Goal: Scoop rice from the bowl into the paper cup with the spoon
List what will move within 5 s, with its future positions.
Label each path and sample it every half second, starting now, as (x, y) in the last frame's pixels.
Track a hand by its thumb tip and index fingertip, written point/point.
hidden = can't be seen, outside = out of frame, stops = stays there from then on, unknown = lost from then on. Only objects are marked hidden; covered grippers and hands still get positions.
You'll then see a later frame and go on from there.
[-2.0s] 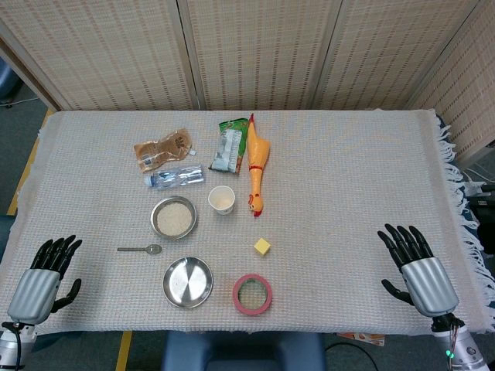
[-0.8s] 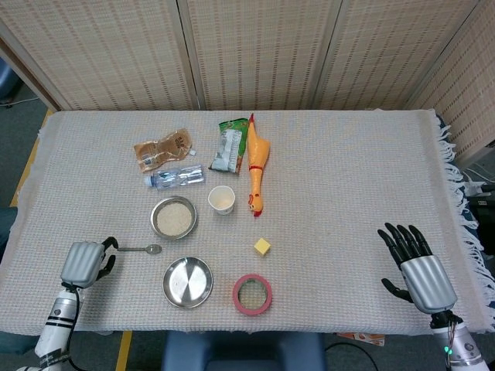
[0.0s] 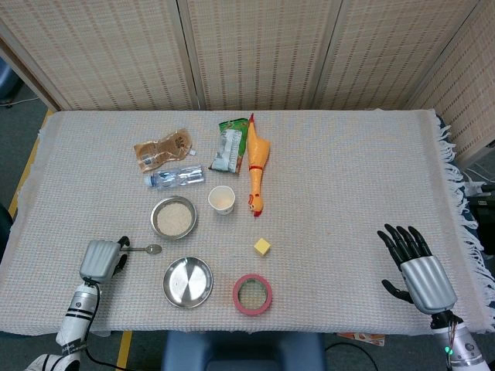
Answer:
metal spoon: (142, 249) (142, 249) (139, 250) (131, 241) (129, 227) (146, 218) (152, 213) (159, 215) (158, 220) (151, 222) (153, 217)
left robot hand: (125, 255)/(128, 245) (129, 253)/(131, 247) (128, 251)/(129, 246) (118, 243)/(119, 237) (115, 228)/(116, 223) (134, 219)/(138, 213) (143, 214)/(148, 208) (151, 216)/(156, 210) (148, 220)/(154, 215) (141, 223)/(145, 217) (140, 218)/(142, 213)
right robot hand: (383, 281)/(378, 232) (383, 283)/(378, 233) (383, 284)/(378, 233) (382, 285)/(376, 235) (379, 293)/(371, 241) (380, 297)/(371, 245) stops

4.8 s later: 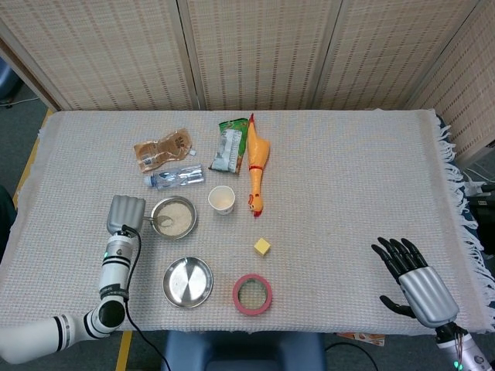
metal spoon: (152, 220) (154, 212) (162, 204) (178, 196) (192, 191) (199, 190) (204, 190) (202, 190) (200, 200) (189, 242) (189, 268)
left robot hand: (140, 220)/(142, 216) (141, 214)/(142, 209) (146, 206)/(147, 200) (162, 196)/(163, 190) (179, 191)/(179, 186) (186, 190)/(188, 184) (193, 190)/(197, 183) (194, 190)/(200, 184) (188, 200)/(192, 193) (173, 242)/(174, 236) (176, 267)/(177, 262)
right robot hand: (381, 297)/(372, 246) (381, 296)/(372, 244) (381, 295)/(373, 243) (384, 291)/(378, 239) (387, 286)/(382, 234) (389, 285)/(383, 232) (389, 285)/(385, 233) (390, 286)/(386, 233) (389, 288)/(385, 235) (385, 292)/(379, 239) (385, 295)/(378, 242)

